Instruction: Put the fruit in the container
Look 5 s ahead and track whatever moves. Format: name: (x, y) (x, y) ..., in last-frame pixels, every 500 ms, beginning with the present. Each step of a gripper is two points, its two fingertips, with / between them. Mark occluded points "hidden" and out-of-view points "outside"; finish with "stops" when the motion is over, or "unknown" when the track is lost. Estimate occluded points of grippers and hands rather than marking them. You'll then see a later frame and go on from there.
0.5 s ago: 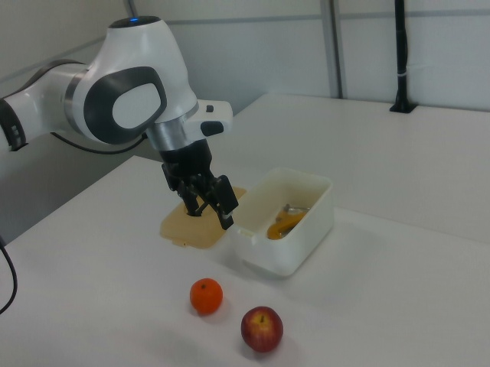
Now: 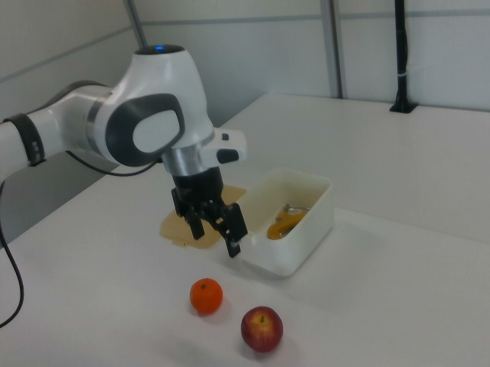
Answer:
red apple: (262, 330) (262, 330) (262, 330) (263, 330) (268, 281) (273, 232) (275, 213) (275, 232) (275, 239) stops
orange: (206, 296) (206, 296) (206, 296) (206, 296) (206, 296) (206, 296) (206, 296) (206, 296) (207, 295) (208, 292) (214, 267)
gripper: (235, 253)/(202, 237) (266, 303)/(231, 289) (279, 333)/(244, 319) (278, 337)/(246, 325) (285, 261)/(253, 254) (290, 208)/(260, 205) (285, 211)/(254, 203) (237, 248)/(203, 243) (219, 290)/(185, 286) (221, 297)/(189, 295) (228, 271)/(201, 269)

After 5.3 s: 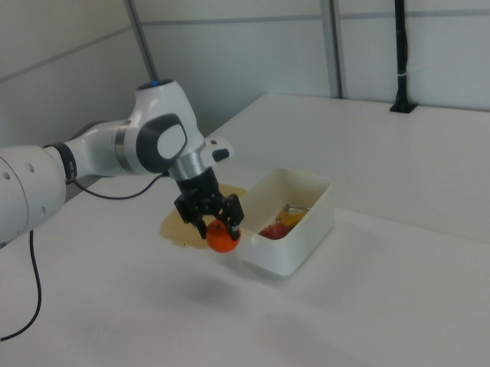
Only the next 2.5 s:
orange: (223, 236) (250, 202) (251, 214) (251, 226) (251, 238) (251, 238)
gripper: (236, 237)/(209, 236) (261, 206)/(237, 201) (266, 207)/(239, 198) (239, 221)/(211, 214) (221, 222)/(190, 210) (224, 231)/(192, 216)

